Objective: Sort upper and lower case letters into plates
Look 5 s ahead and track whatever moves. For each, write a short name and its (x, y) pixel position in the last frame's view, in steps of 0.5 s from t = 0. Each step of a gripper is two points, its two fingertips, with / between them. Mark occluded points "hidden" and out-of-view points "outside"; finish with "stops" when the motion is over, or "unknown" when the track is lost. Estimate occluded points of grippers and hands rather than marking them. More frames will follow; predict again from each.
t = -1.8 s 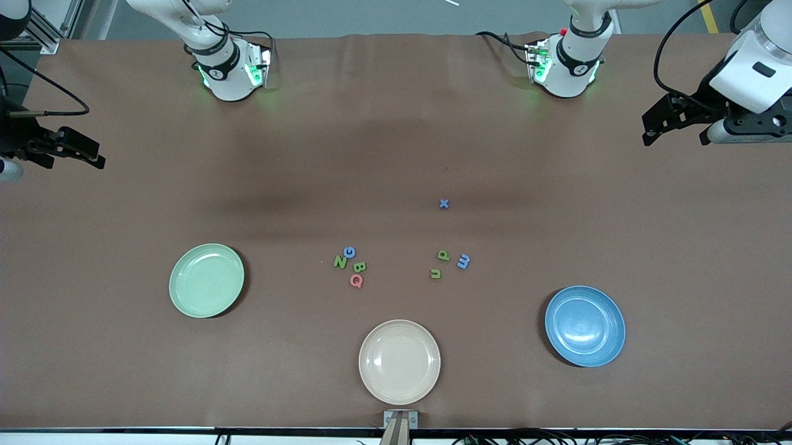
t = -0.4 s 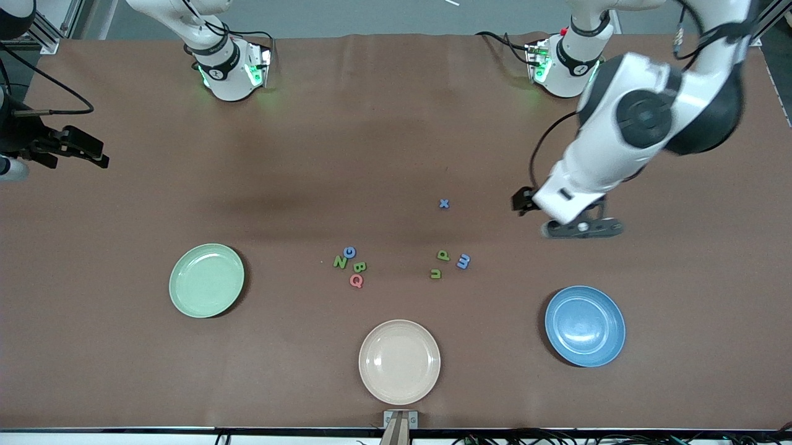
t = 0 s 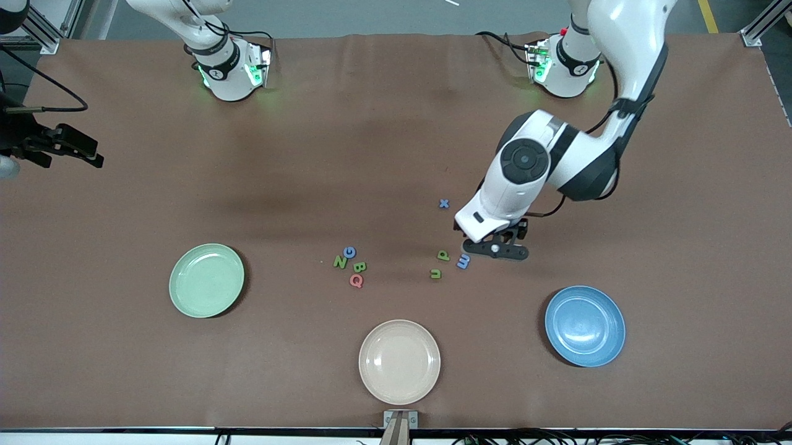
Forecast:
blue letter m: (463, 261) hidden hidden hidden hidden hidden (578, 303) stops
robot's left gripper: (465, 235)/(502, 240) (454, 250)/(483, 256) (453, 257)/(476, 263) (459, 261)/(468, 264) (507, 289)/(517, 292) (571, 301)/(582, 303) (577, 301)/(602, 307) (525, 294)/(560, 297) (458, 270)/(491, 267) (432, 257)/(456, 254) (432, 258)/(451, 255)
robot's right gripper: (54, 164)/(101, 164) (98, 215)/(140, 215) (230, 243)/(269, 243) (311, 264)/(345, 267) (335, 277)/(366, 278) (342, 281)/(368, 281) (348, 283)/(360, 283) (282, 297)/(295, 297) (208, 280)/(221, 278) (210, 263)/(225, 261) (210, 277)/(243, 274)

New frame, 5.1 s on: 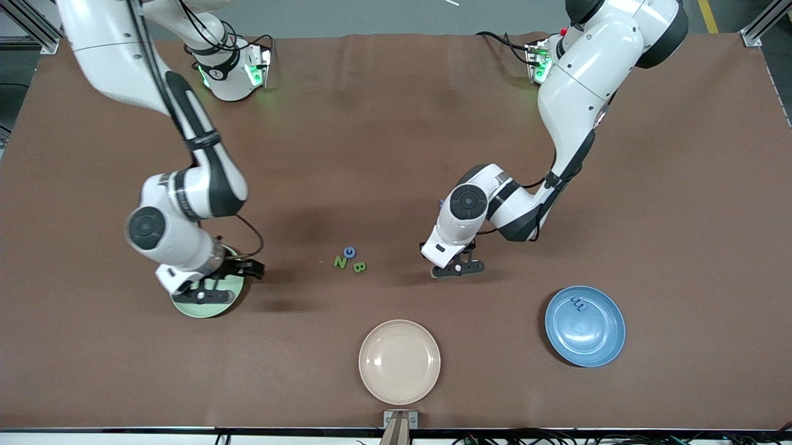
green letter N: (340, 262) (340, 262) (340, 262) hidden hidden hidden hidden (231, 278) stops
robot's left gripper: (432, 257)/(451, 255) (437, 259)/(447, 258) (477, 278)/(488, 275) (550, 295)/(562, 294) (585, 305)/(597, 306) (591, 308)/(602, 309) (596, 312)/(611, 313) (566, 309)/(602, 310) (482, 288)/(515, 281) (444, 276)/(470, 272) (429, 278)/(450, 276)
robot's right gripper: (226, 276)/(259, 275) (295, 272)/(326, 278) (312, 267)/(341, 276) (321, 260)/(347, 267) (332, 262)/(342, 264) (272, 272)/(283, 274) (218, 280)/(230, 279) (209, 279)/(231, 278) (267, 263)/(299, 267) (330, 249)/(360, 254) (342, 256)/(354, 257)

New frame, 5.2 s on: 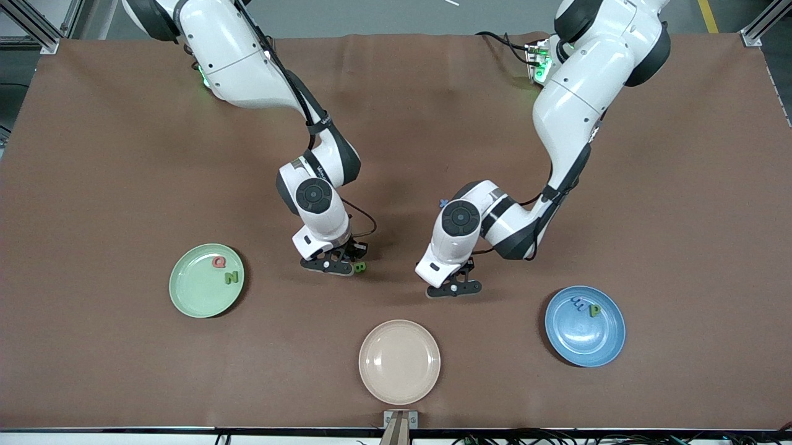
robot's left gripper: (430, 278)/(450, 276) (429, 276)/(446, 274) (434, 278)/(443, 277) (476, 300)/(486, 299) (541, 319)/(551, 319) (568, 320)/(579, 321) (542, 313)/(575, 315) (512, 271)/(548, 268) (460, 233)/(492, 231) (435, 210)/(457, 211) (436, 207)/(454, 209)
robot's right gripper: (342, 256)/(353, 258) (291, 272)/(302, 273) (191, 280)/(204, 277) (185, 277)/(198, 274) (190, 279)/(224, 276) (293, 263)/(325, 268) (340, 268)/(371, 269) (344, 273)/(368, 272) (349, 270)/(372, 269) (352, 272)/(364, 272) (289, 287)/(302, 286)

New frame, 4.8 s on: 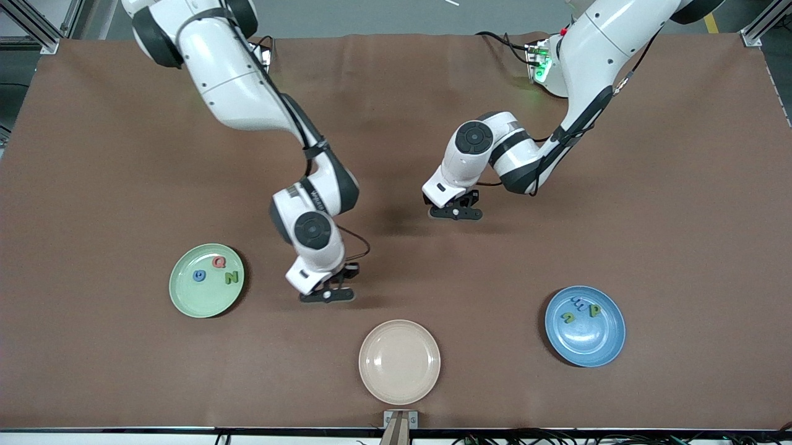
robot's left gripper: (434, 207)/(454, 208) (435, 206)/(452, 208) (431, 203)/(446, 204) (436, 206)/(445, 206) (464, 246)/(474, 245) (537, 285)/(548, 285) (581, 292)/(591, 294) (579, 297)/(589, 299) (580, 299)/(589, 301) (577, 305)/(599, 309) (578, 297)/(617, 305)
robot's right gripper: (327, 280)/(339, 279) (230, 293)/(242, 289) (198, 292)/(210, 287) (199, 294)/(221, 285) (164, 283)/(200, 277) (113, 246)/(153, 245) (80, 247)/(124, 246) (79, 241)/(123, 241) (64, 217)/(109, 217) (69, 195)/(114, 194) (65, 178)/(111, 176)

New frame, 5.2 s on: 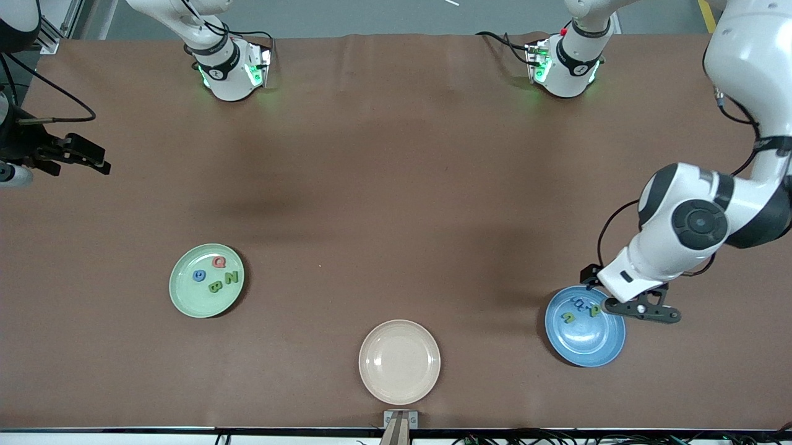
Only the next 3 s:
robot's left gripper: (589, 288)/(630, 295) (621, 272)/(669, 275) (640, 227)/(691, 226) (640, 175)/(694, 172) (644, 157)/(696, 155) (640, 147)/(692, 146) (647, 145)/(700, 144)

